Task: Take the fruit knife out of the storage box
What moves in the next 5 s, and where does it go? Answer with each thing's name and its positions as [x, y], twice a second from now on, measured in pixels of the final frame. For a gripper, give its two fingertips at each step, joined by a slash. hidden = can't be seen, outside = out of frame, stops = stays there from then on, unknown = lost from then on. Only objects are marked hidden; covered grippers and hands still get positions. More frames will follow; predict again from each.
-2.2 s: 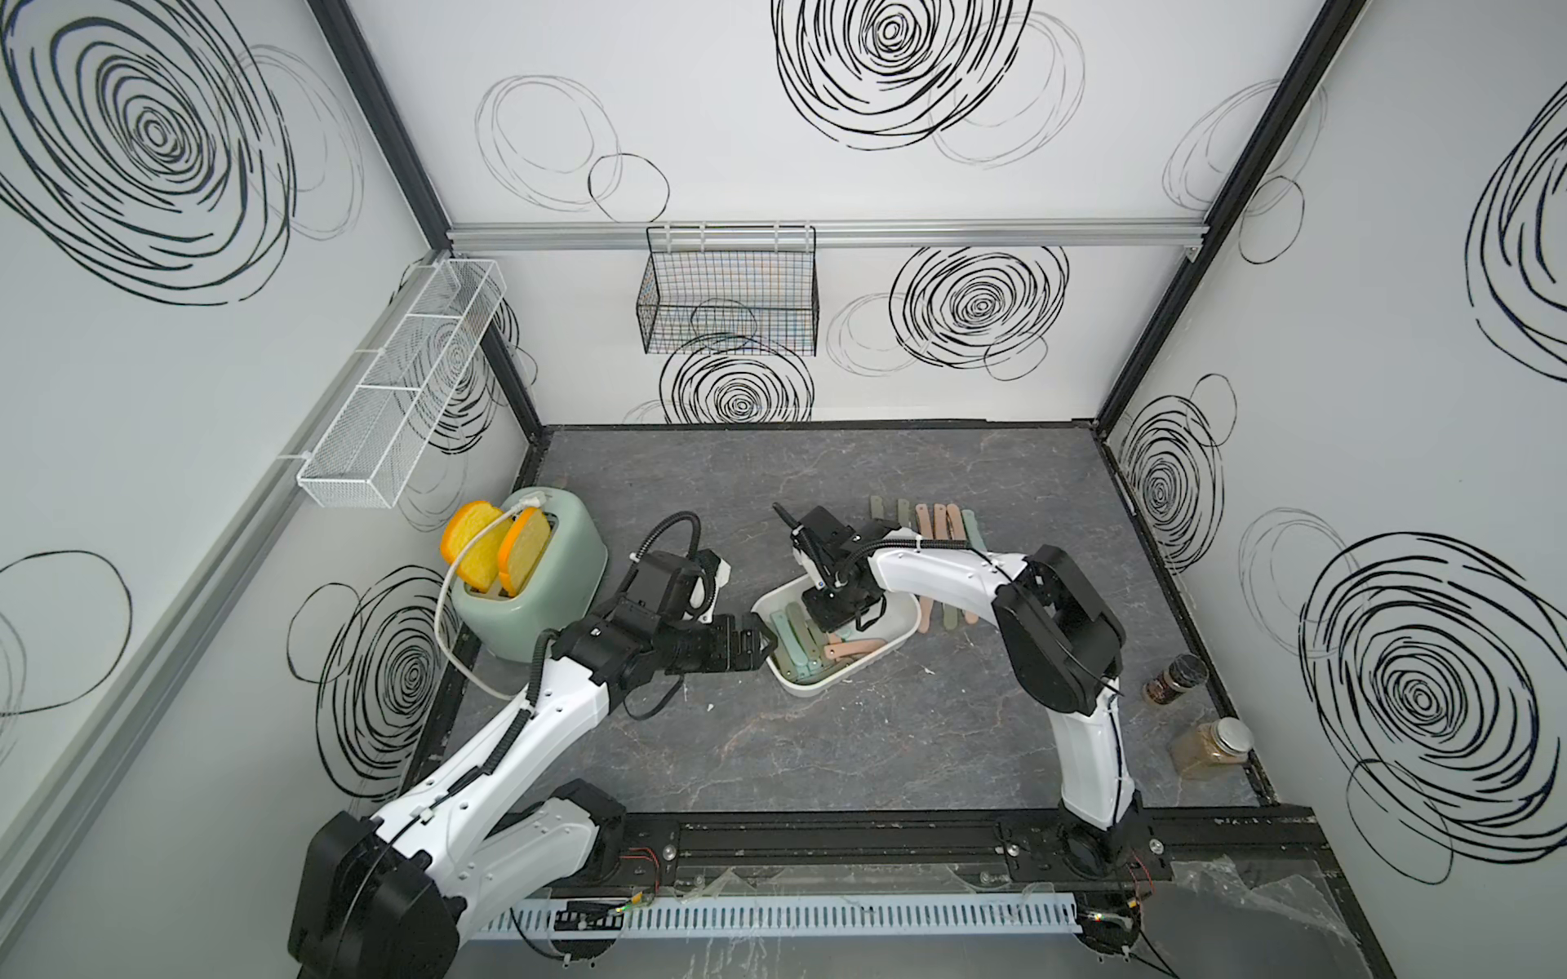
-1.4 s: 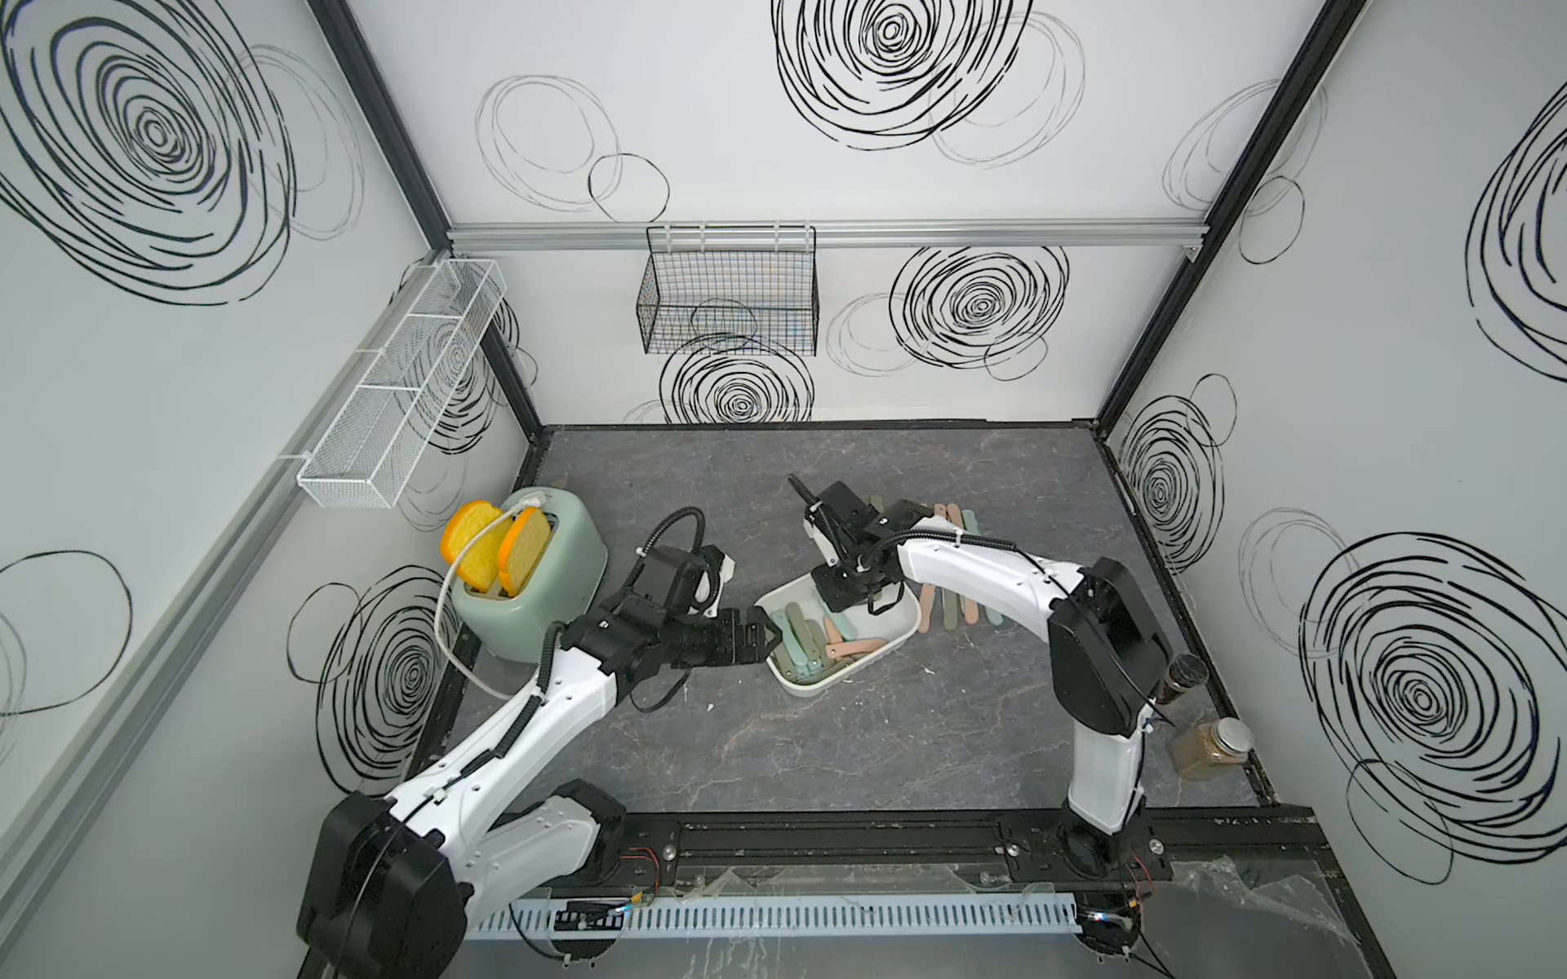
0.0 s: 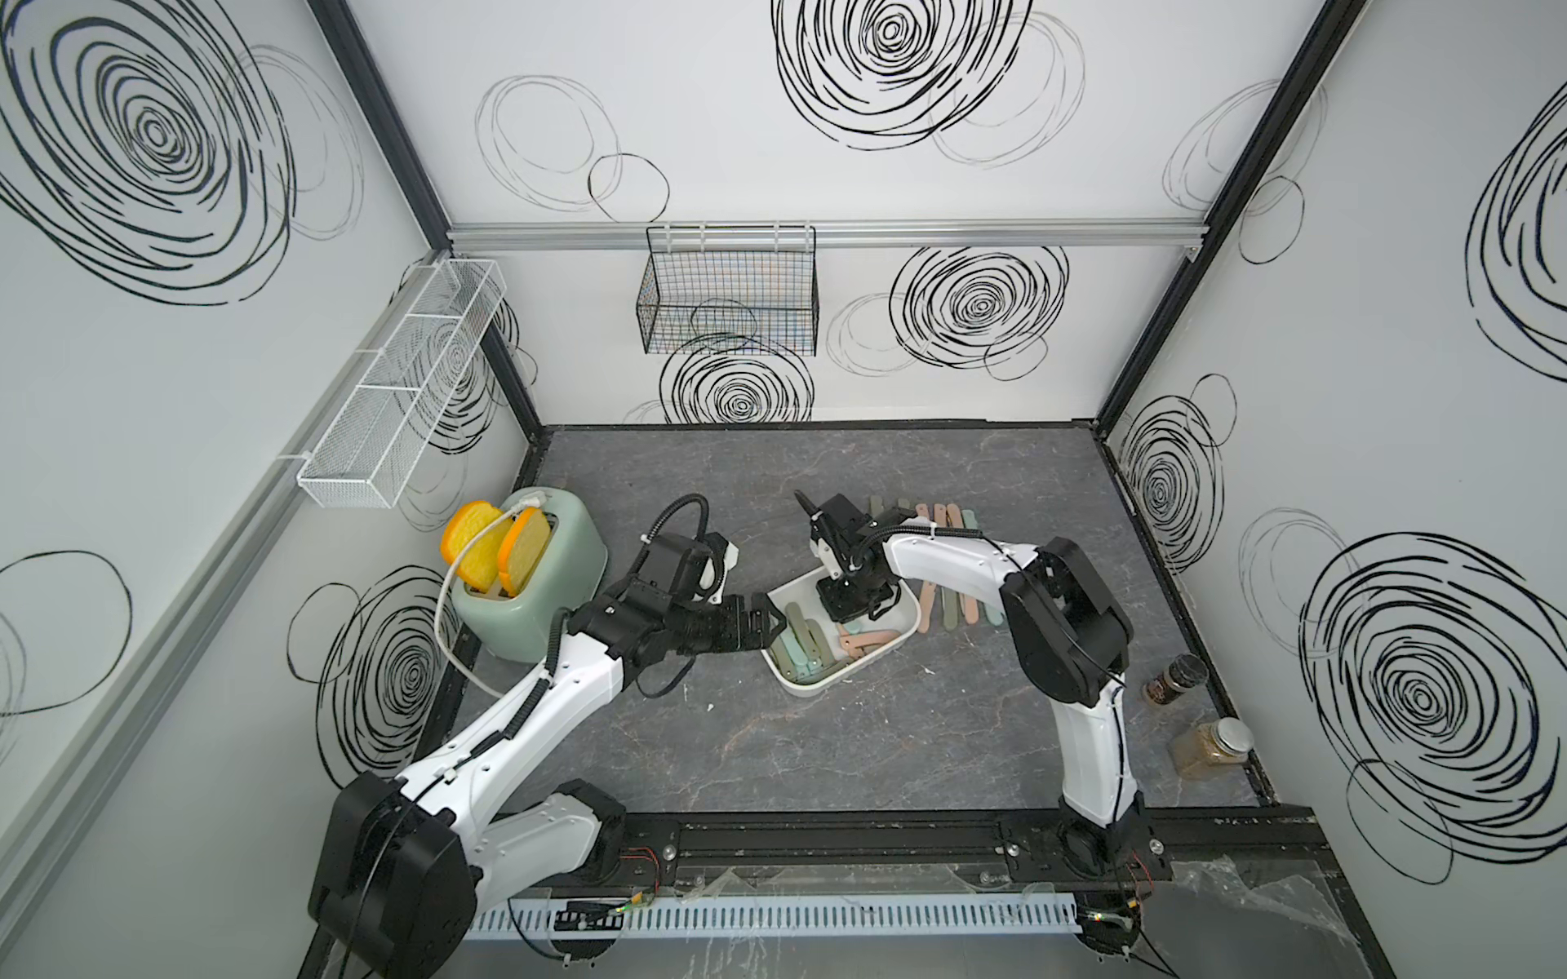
white storage box: [835, 627] [835, 627] [835, 627] [835, 627] [828, 624] [814, 621] [771, 619] stops
mint green fruit knife: [854, 617] [864, 612] [864, 612] [872, 614] hidden hidden [907, 590] [886, 599] stops
pink fruit knife: [842, 634] [842, 629] [842, 629] [842, 629] [837, 629] [824, 627] [783, 619] stops
pink fruit knife: [864, 639] [869, 636] [869, 636] [869, 636] [862, 636] [849, 634] [810, 622] stops
olive green fruit knife: [803, 631] [810, 636] [815, 639] [815, 639] [809, 639] [796, 640] [761, 644] stops
olive green fruit knife: hidden hidden hidden hidden hidden [825, 591] [776, 587] stops
left gripper: [786, 619]/[779, 639] [801, 617]/[793, 639] [823, 605]/[815, 624] [830, 600]/[823, 619] [816, 597]/[809, 616] [798, 597]/[790, 617] [763, 605]/[755, 627] [781, 578]/[771, 602] [778, 585]/[769, 607] [767, 593]/[758, 616] [738, 613]/[730, 641]
right gripper: [835, 617]/[854, 619] [842, 602]/[862, 602] [842, 600]/[862, 600] [854, 614]/[872, 612] [867, 587]/[883, 586] [880, 569]/[895, 569] [897, 586]/[912, 586] [879, 599]/[894, 599] [879, 587]/[899, 588] [838, 572]/[857, 577] [784, 610]/[804, 617]

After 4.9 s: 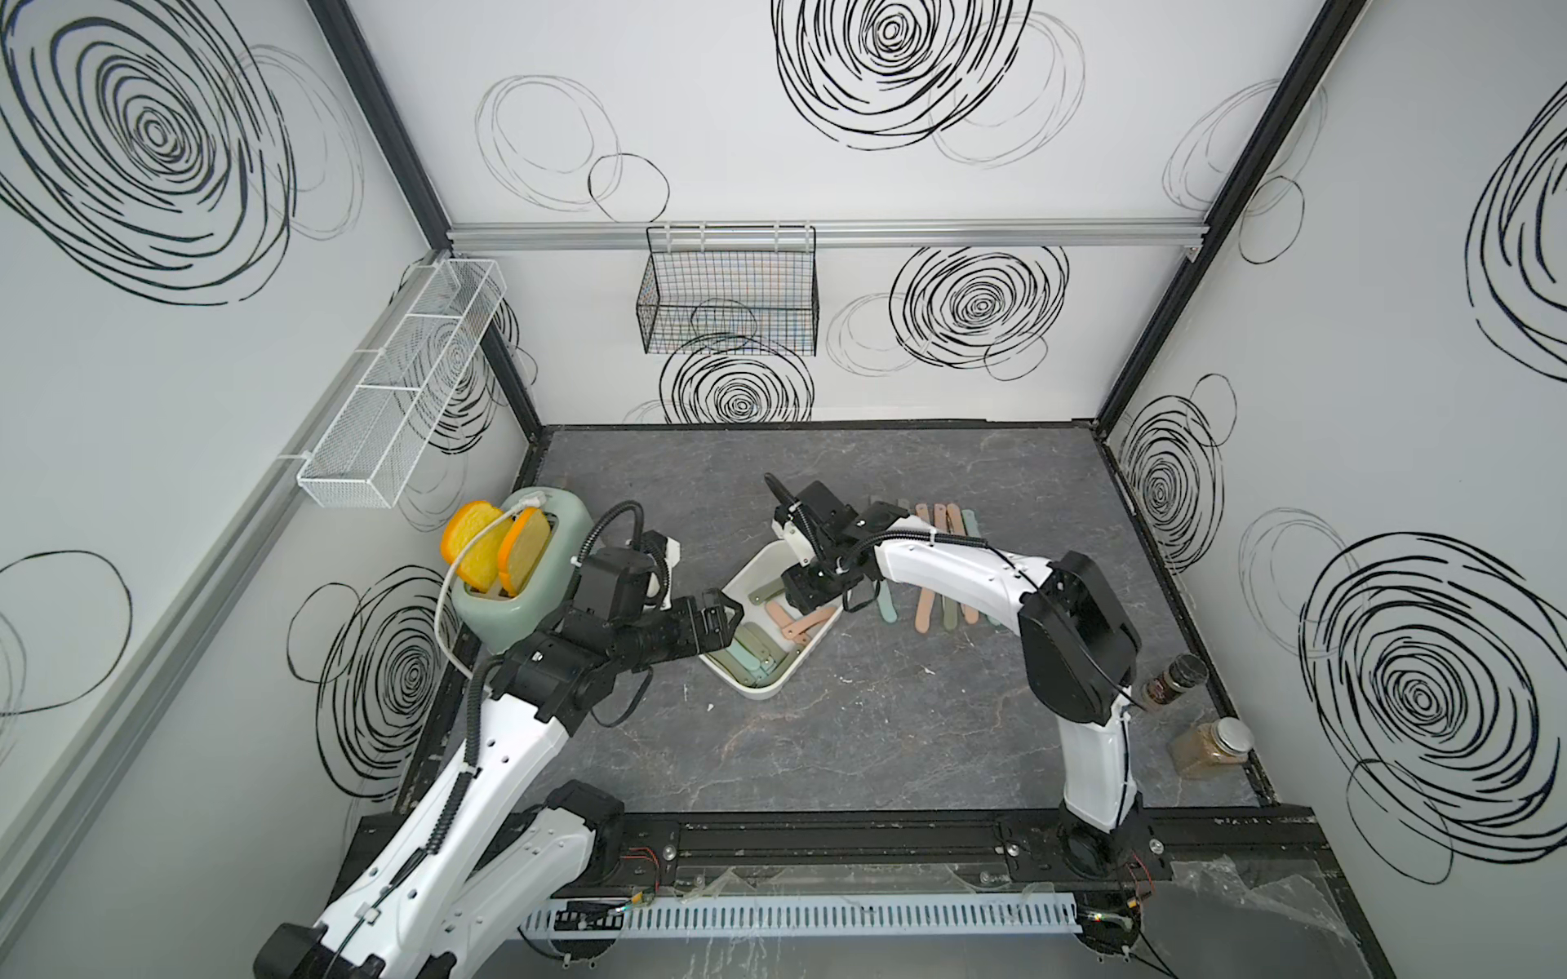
pink fruit knife: [783, 619] hidden [783, 624] [786, 611] [788, 587] [796, 554] [847, 510] [851, 518] [854, 516] [854, 515] hidden
left gripper: [742, 607]/[735, 634] [727, 631]/[717, 661] [727, 631]/[717, 661] [729, 631]/[720, 661] [735, 629]/[725, 656] [745, 621]/[736, 647] [771, 596]/[761, 620] [787, 571]/[777, 593] [784, 575]/[774, 598] [777, 579]/[767, 603] [766, 584]/[757, 609]
right gripper: [791, 602]/[810, 609] [766, 631]/[786, 639] [765, 624]/[781, 632] [764, 604]/[779, 607] [770, 578]/[785, 581] [782, 541]/[797, 543] [838, 498]/[853, 498] [843, 508]/[859, 508] [835, 510]/[853, 511] [815, 516]/[834, 519] [792, 541]/[811, 546]

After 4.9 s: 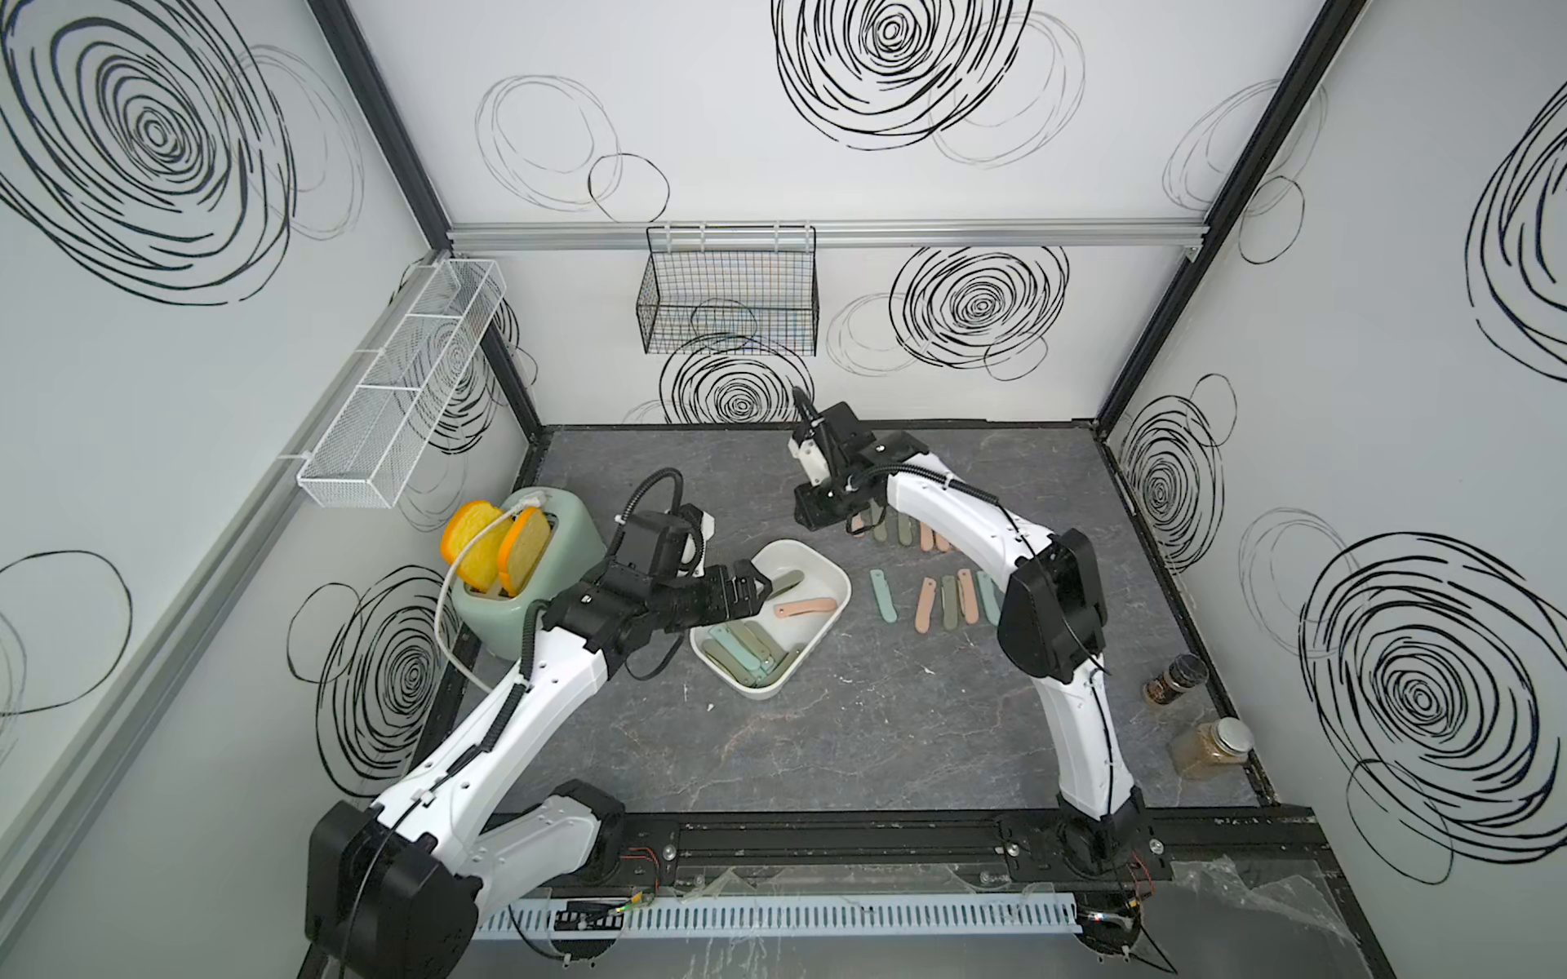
pink fruit knife: [806, 607] hidden [810, 607] [810, 605] [806, 609] [806, 609] [803, 590] [798, 573] [825, 527] [842, 513] [841, 519]
left gripper: [771, 583]/[761, 607] [744, 614]/[735, 643] [736, 628]/[726, 655] [735, 629]/[725, 656] [735, 629]/[725, 656] [735, 629]/[725, 656] [739, 619]/[730, 646] [744, 619]/[735, 646] [758, 607]/[748, 633] [773, 585]/[763, 606] [781, 575]/[771, 595]
right gripper: [798, 521]/[818, 526] [779, 611]/[800, 624] [774, 619]/[796, 633] [781, 609]/[801, 622] [781, 605]/[796, 614] [779, 605]/[793, 614] [776, 583]/[791, 587] [776, 563]/[791, 568] [810, 516]/[825, 519] [831, 499]/[845, 501] [832, 507]/[847, 509]

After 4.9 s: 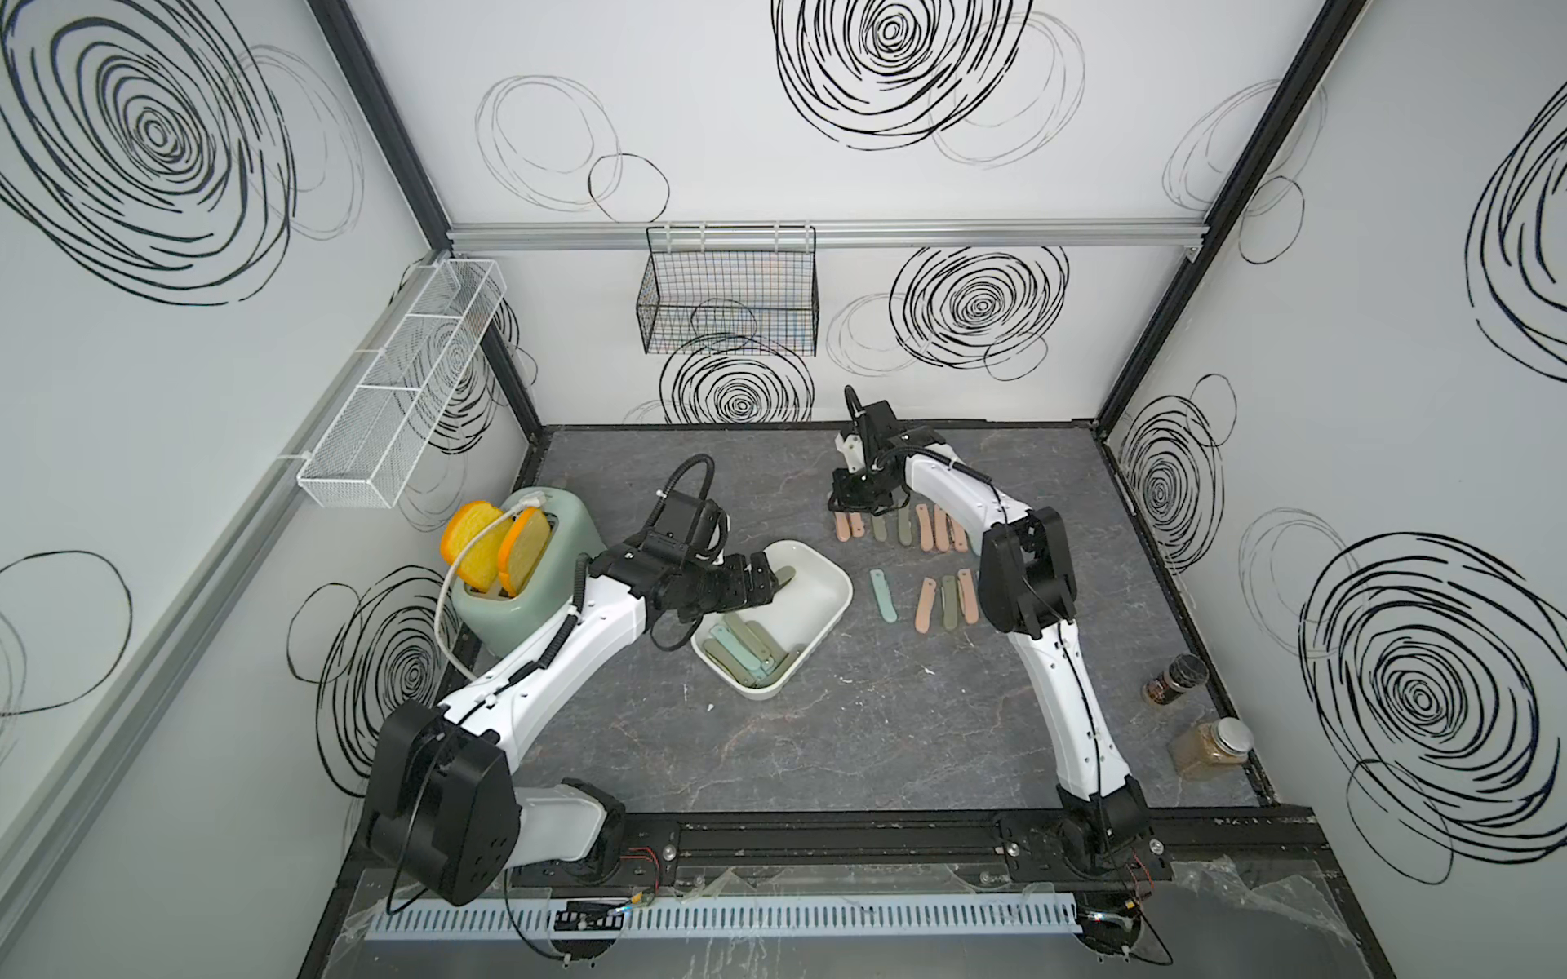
left gripper: [781, 575]/[771, 595] [781, 575]/[771, 595] [781, 575]/[771, 595] [774, 581]/[764, 604] [782, 592]/[777, 618] [758, 620]/[766, 642] [728, 643]/[748, 660] [731, 641]/[752, 657] [727, 639]/[747, 653] stops
right gripper: [832, 507]/[847, 509] [828, 507]/[845, 509] [824, 507]/[843, 509] [814, 513]/[833, 518] [817, 536]/[830, 553] [839, 541]/[843, 570] [853, 536]/[853, 570] stops

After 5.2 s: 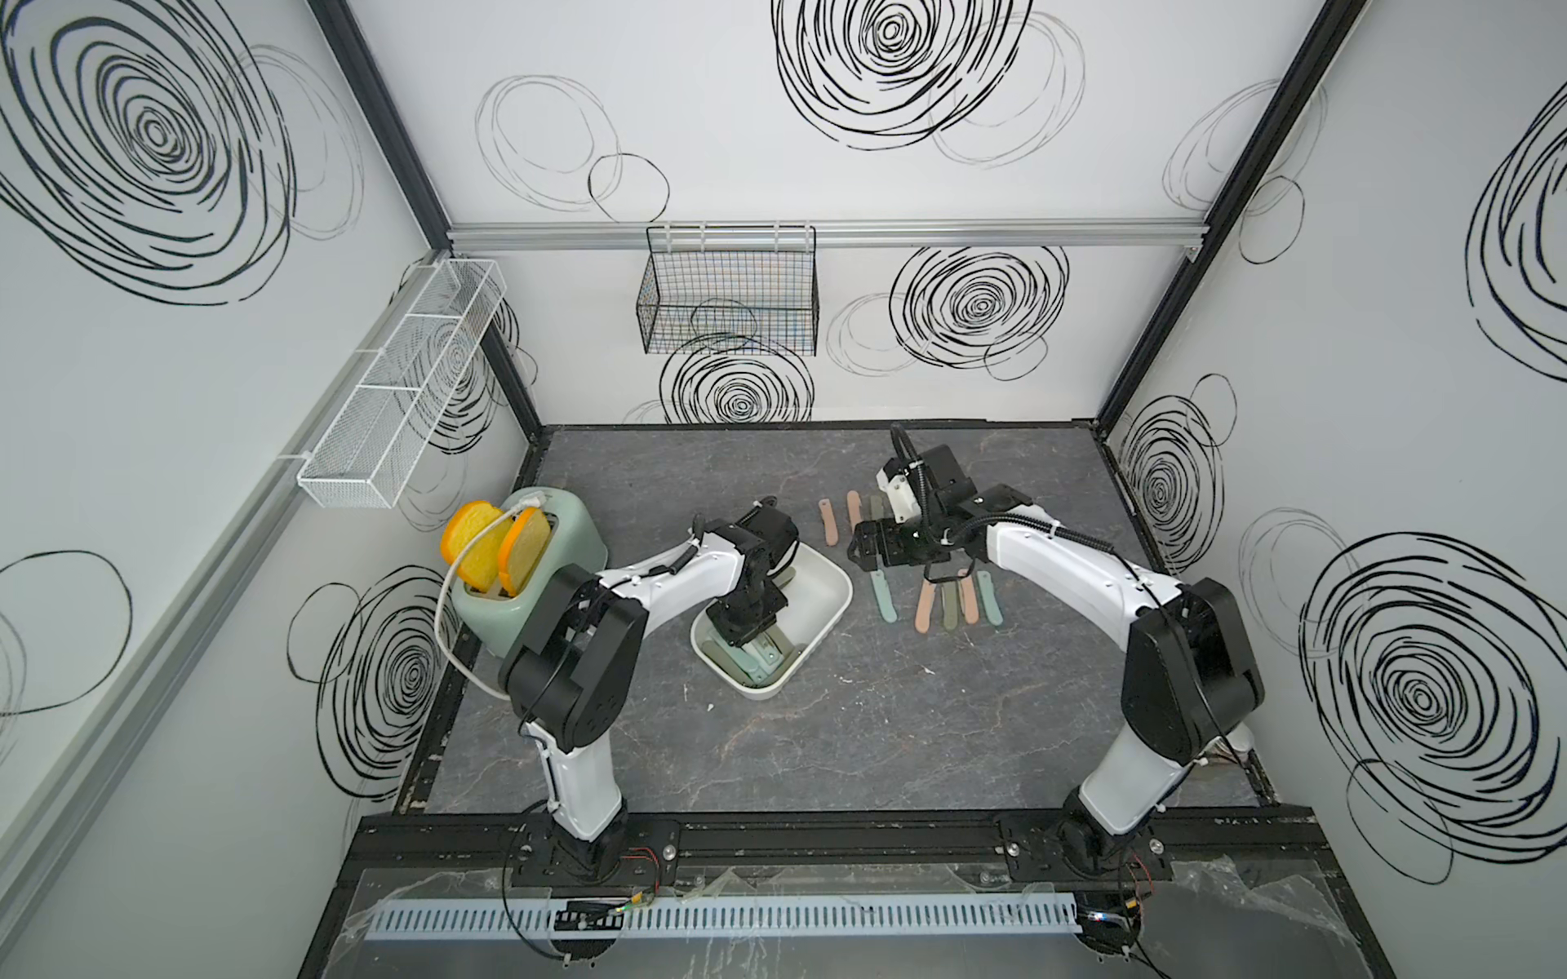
olive green fruit knife: [749, 636] [756, 634] [763, 632] [781, 623] [796, 609] [802, 591] [820, 580] [856, 579] [891, 578] [901, 582] [903, 583]
left gripper: [727, 634]/[739, 646] [752, 629]/[755, 643] [776, 625]/[771, 639] [805, 607]/[798, 621] [821, 592]/[814, 604] [816, 584]/[810, 597] [808, 581]/[806, 595] [796, 584]/[800, 600] [783, 587]/[794, 606] [777, 587]/[793, 609] [772, 574]/[791, 602]
right gripper: [854, 531]/[854, 568] [853, 542]/[852, 572] [852, 553]/[850, 577] [825, 560]/[834, 582] [806, 560]/[820, 583] [806, 553]/[812, 576] [819, 549]/[823, 571] [853, 551]/[859, 567] [887, 553]/[896, 564] [894, 559]/[907, 569] [898, 547]/[912, 564]

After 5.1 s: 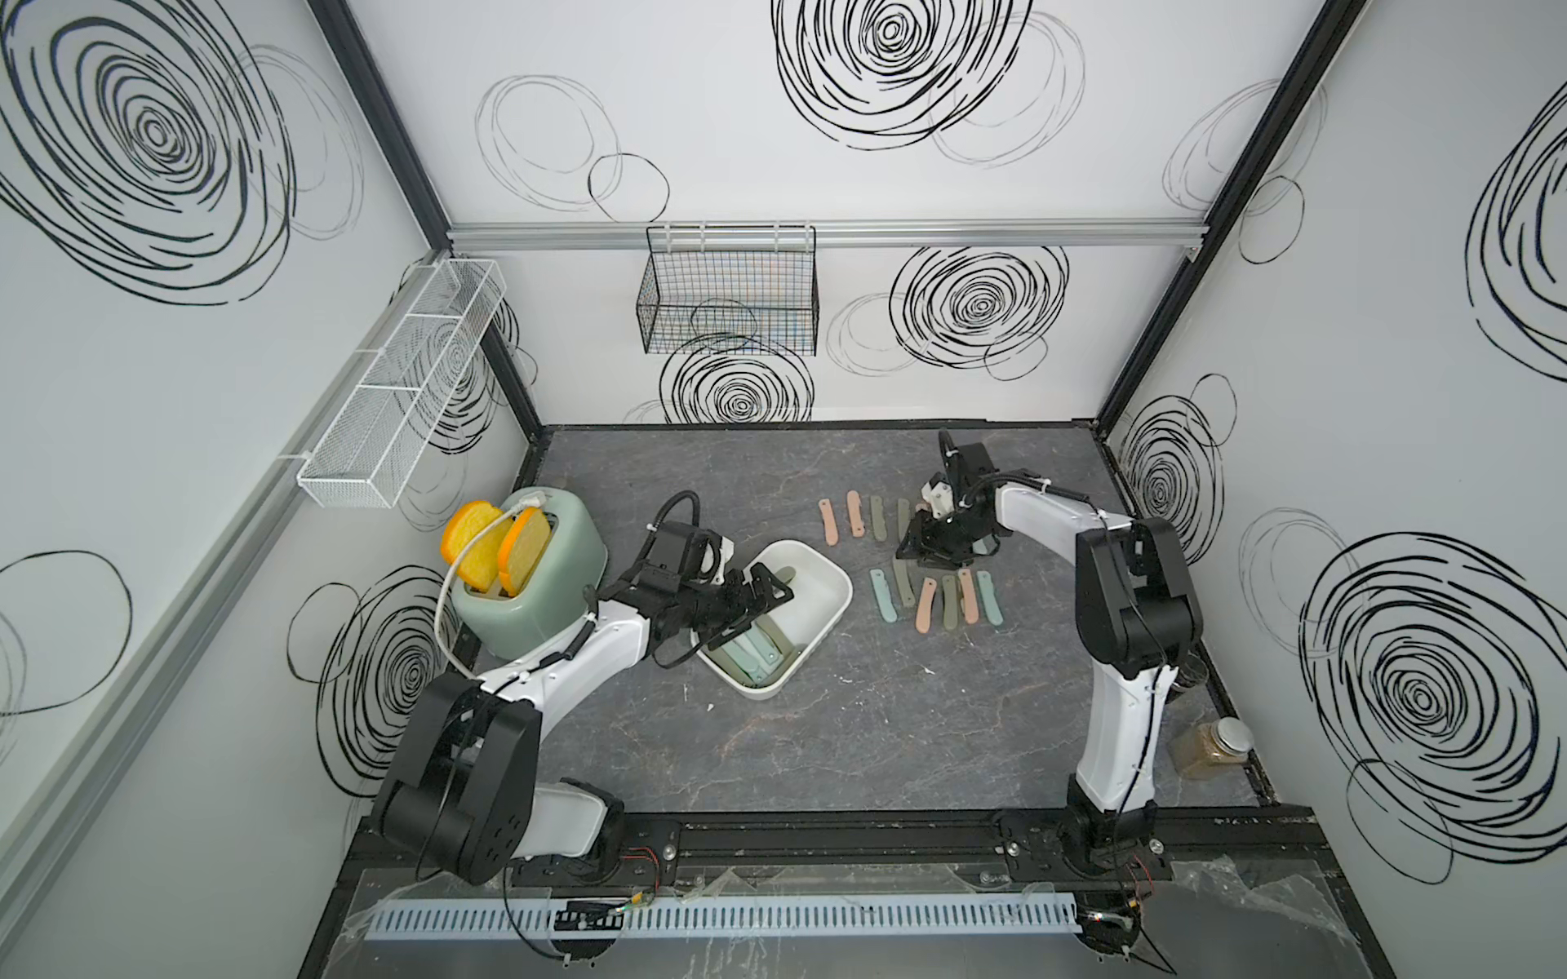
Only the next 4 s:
olive green fruit knife: [769, 587] hidden hidden hidden hidden hidden [786, 624] stops
left gripper: [771, 570]/[791, 600] [786, 546]/[801, 583] [738, 632]/[789, 609] [747, 646]/[783, 627] [752, 642]/[787, 623] [758, 639]/[791, 619] [763, 631]/[791, 616] stops
right gripper: [899, 543]/[913, 563] [904, 512]/[899, 538] [892, 521]/[887, 548] stops

